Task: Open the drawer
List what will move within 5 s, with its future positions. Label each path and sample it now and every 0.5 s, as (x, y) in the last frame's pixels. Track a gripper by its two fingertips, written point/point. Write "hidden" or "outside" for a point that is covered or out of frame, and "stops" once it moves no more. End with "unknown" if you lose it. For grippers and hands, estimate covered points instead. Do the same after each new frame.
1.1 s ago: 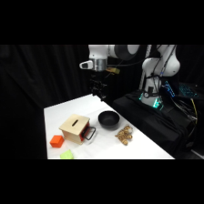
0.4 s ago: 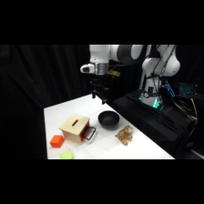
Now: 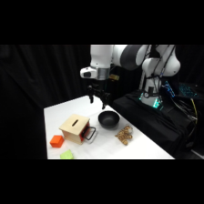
red-fronted drawer with black handle: (78, 131) (78, 131) (78, 131) (78, 131) (78, 131) (78, 131) (78, 131) (79, 131) (84, 134) (92, 138) (96, 140)
wooden box with slotted top: (75, 129) (75, 129) (75, 129) (75, 129) (75, 129) (75, 129) (75, 129) (75, 129) (76, 130) (81, 133) (84, 136)
black robot gripper: (91, 103)/(103, 109) (89, 113)/(104, 117) (89, 121)/(104, 124) (90, 129)/(104, 132) (89, 133)/(103, 136) (87, 135)/(101, 138) (88, 136)/(100, 140) (91, 138)/(103, 143) (97, 143)/(110, 148) (106, 148)/(120, 154) (111, 150)/(126, 156)

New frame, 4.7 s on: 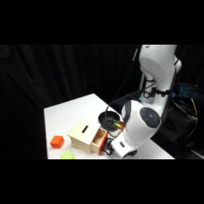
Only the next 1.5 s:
black robot gripper: (111, 150)/(125, 157) (112, 150)/(127, 155) (110, 140)/(126, 147) (109, 129)/(126, 138)

